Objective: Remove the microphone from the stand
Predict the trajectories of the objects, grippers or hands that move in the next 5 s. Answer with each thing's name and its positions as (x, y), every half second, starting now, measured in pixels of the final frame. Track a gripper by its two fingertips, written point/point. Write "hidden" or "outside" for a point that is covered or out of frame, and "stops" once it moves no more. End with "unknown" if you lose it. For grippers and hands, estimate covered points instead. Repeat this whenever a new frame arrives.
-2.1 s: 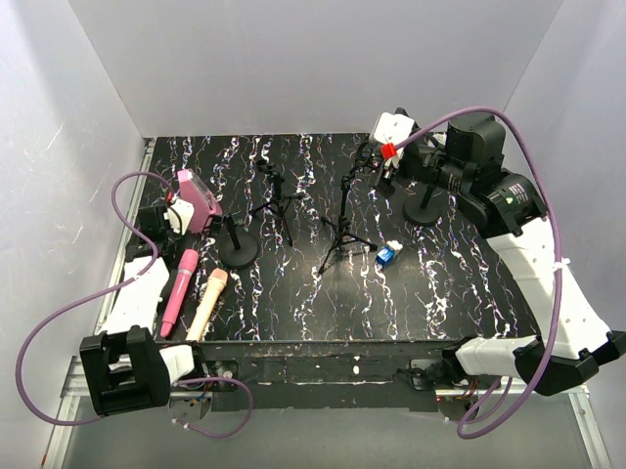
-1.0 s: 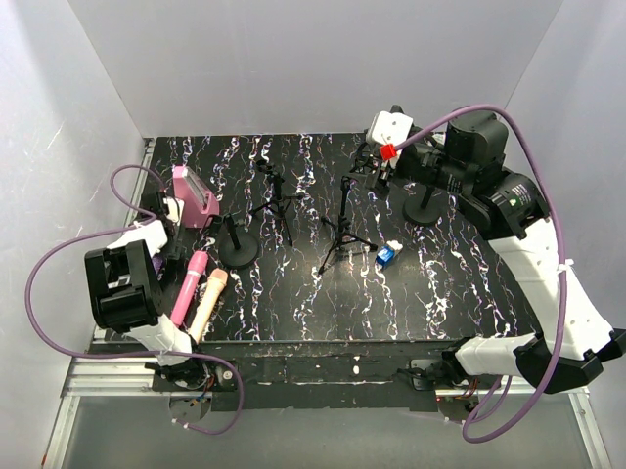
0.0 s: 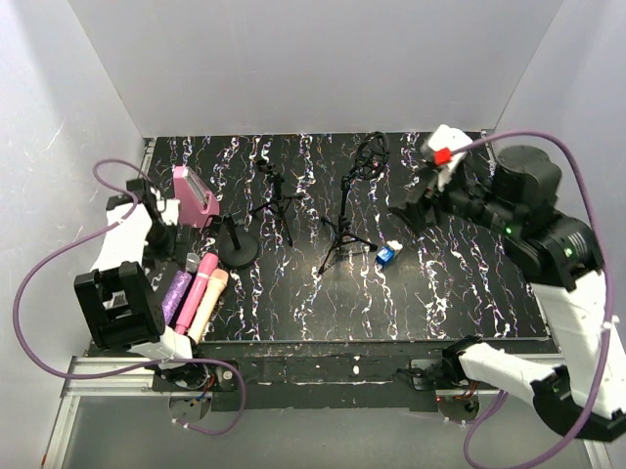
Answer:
black tripod stand with ring shock mount: (350, 205) (350, 205) (350, 205) (353, 200) (350, 204) (345, 205) (331, 202) (326, 198) (324, 197) stops
robot's left gripper: (155, 270)/(183, 270) (224, 170)/(244, 181) (338, 193)/(345, 209) (352, 191)/(354, 196) (355, 195)/(360, 205) (351, 197)/(354, 202) (334, 190)/(338, 194) (326, 186)/(331, 190) (323, 184)/(328, 188) stops
robot's right gripper: (387, 204)/(411, 172) (376, 230)/(397, 216) (378, 235)/(398, 223) (372, 242)/(388, 233) (361, 239)/(373, 235) (355, 238)/(365, 236) (340, 234)/(349, 234) (333, 227)/(341, 229) (330, 222)/(335, 224) (328, 221)/(331, 223) (326, 222)/(328, 222)

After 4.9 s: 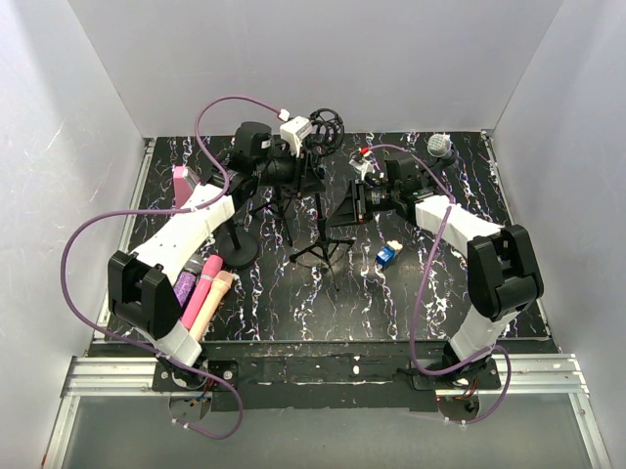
black tripod stand with ring shock mount: (321, 196) (315, 200) (312, 205) stops
robot's left gripper: (319, 185)/(324, 187) (315, 187)/(320, 188) (312, 192)/(317, 194) stops
robot's right gripper: (326, 223)/(328, 223) (321, 231)/(321, 224) (337, 241)/(335, 216) (337, 249)/(346, 233) (323, 235)/(329, 238) (319, 229)/(323, 231) (321, 230)/(321, 230) (320, 229)/(320, 228) (333, 225)/(343, 194) (335, 241)/(343, 236) (322, 227)/(327, 228)

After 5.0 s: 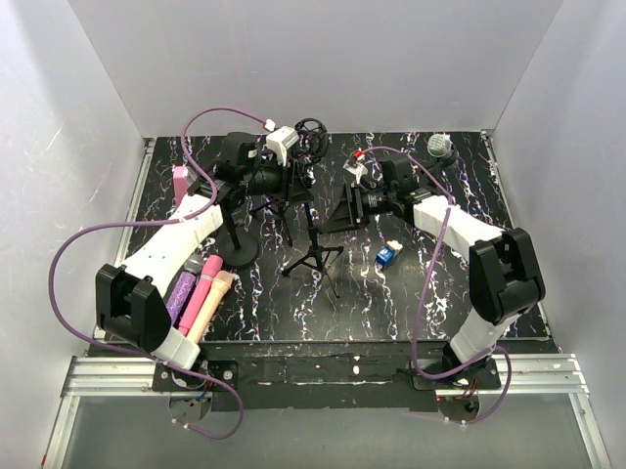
black tripod stand with ring shock mount: (311, 205) (311, 205) (312, 207) (310, 204) (328, 205) (334, 190) (328, 199) (315, 214) (302, 229) (306, 227) (313, 229)
robot's left gripper: (309, 195)/(314, 197) (309, 195)/(314, 197) (309, 195)/(314, 197) (309, 195)/(313, 197) (330, 194)/(334, 197) (348, 176)/(351, 181) (337, 186)/(341, 191) (312, 202)/(322, 213) (283, 238)/(300, 269) (297, 240)/(312, 260) (316, 238)/(319, 242)
robot's right gripper: (322, 228)/(327, 229) (318, 227)/(323, 228) (317, 230)/(320, 228) (317, 227)/(317, 221) (370, 233)/(378, 208) (403, 254)/(413, 224) (399, 247)/(408, 216) (388, 253)/(396, 221) (386, 254)/(396, 221) (386, 256)/(397, 223) (390, 258)/(402, 226)

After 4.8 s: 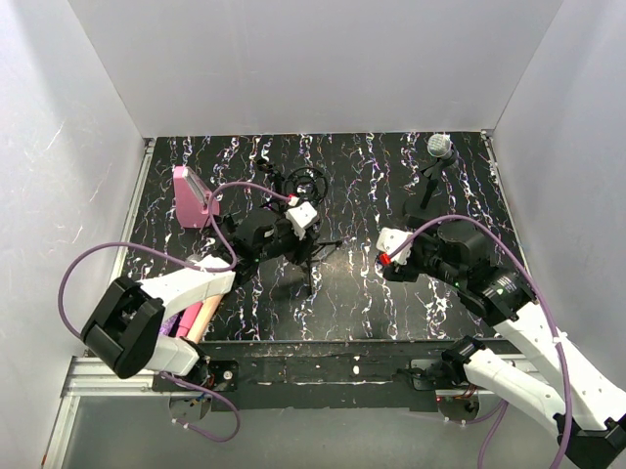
silver mesh-head microphone: (441, 152) (441, 152) (441, 152) (441, 152) (441, 152) hidden hidden hidden hidden (369, 205) hidden
black round-base stand with clip: (427, 191) (427, 191) (427, 191) (427, 191) (427, 191) (427, 191) (427, 191) (424, 197) (403, 211) (362, 237) (324, 258)
black tripod stand with ring shock mount: (308, 227) (321, 231) (342, 215) (357, 192) (360, 186) stops
robot's left gripper: (310, 234)/(318, 245) (321, 241)/(324, 245) (344, 221)/(347, 225) (359, 194)/(363, 198) (328, 210)/(350, 231) (324, 181)/(346, 212) (318, 190)/(338, 221) (318, 192)/(338, 223) (317, 191)/(337, 223) (312, 194)/(332, 226) (298, 199)/(317, 235)
robot's right gripper: (389, 256)/(401, 224) (394, 256)/(407, 224) (405, 251)/(421, 221) (440, 237)/(471, 207) (456, 189)/(494, 170) (432, 151)/(460, 125) (432, 145)/(446, 129) (433, 155)/(447, 139) (409, 184)/(418, 162) (369, 218)/(373, 193) (322, 241)/(321, 217)

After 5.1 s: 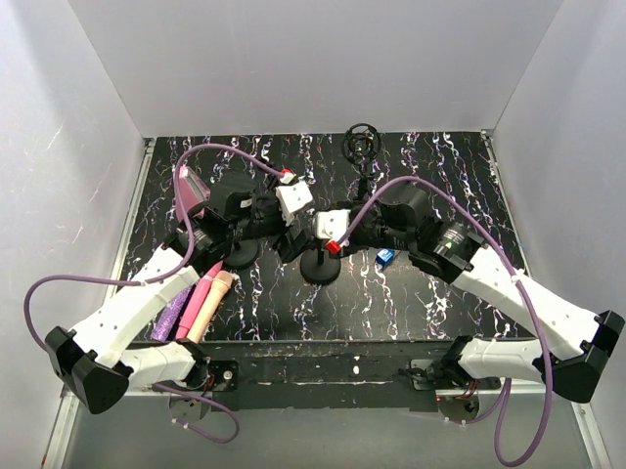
silver mesh-head microphone: hidden hidden hidden hidden (318, 213) (313, 215) (313, 215) (315, 214) (316, 205) (321, 180) (323, 160)
black round-base stand with clip: (320, 254) (311, 256) (304, 258) (310, 261) (310, 263) stops
robot's left gripper: (298, 207)/(315, 243) (281, 223)/(307, 249) (295, 224)/(317, 248) (304, 227)/(316, 241) (308, 232)/(318, 248) (309, 236)/(318, 252) (312, 234)/(325, 258) (311, 227)/(326, 248) (318, 235)/(323, 245) (316, 232)/(324, 246) (306, 180)/(326, 212)
robot's right gripper: (319, 236)/(320, 213) (303, 215)/(314, 195) (302, 207)/(318, 191) (303, 209)/(318, 193) (324, 228)/(331, 201) (310, 223)/(311, 204) (313, 222)/(316, 203) (313, 221)/(316, 202) (316, 222)/(321, 204) (312, 173)/(317, 151) (313, 166)/(319, 145)

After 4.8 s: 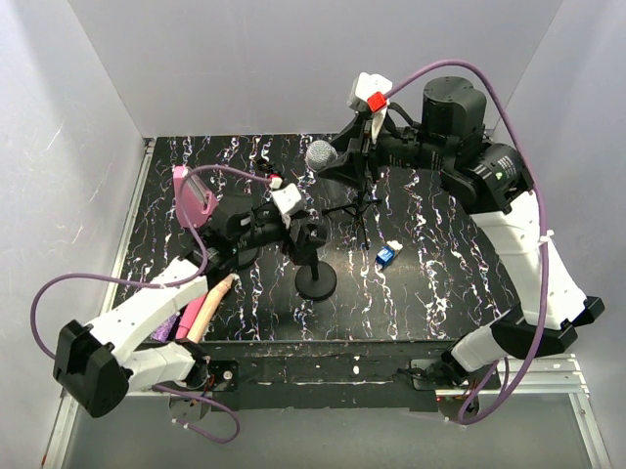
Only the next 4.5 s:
silver mesh-head microphone: (326, 162) (319, 158) (298, 151) hidden hidden hidden hidden hidden hidden (154, 283)
robot's left gripper: (310, 215)/(325, 240) (311, 166)/(332, 195) (313, 168)/(320, 180) (193, 216)/(204, 224) (138, 283)/(150, 288) (146, 292)/(157, 297) (153, 292)/(163, 295) (143, 289)/(165, 295) (144, 289)/(166, 295) (145, 274)/(170, 279)
robot's right gripper: (317, 169)/(324, 147) (309, 165)/(314, 146) (312, 170)/(320, 141) (339, 217)/(351, 187) (344, 228)/(358, 199) (361, 233)/(378, 204) (371, 236)/(390, 209) (370, 234)/(390, 207) (371, 233)/(390, 206) (375, 235)/(396, 207)

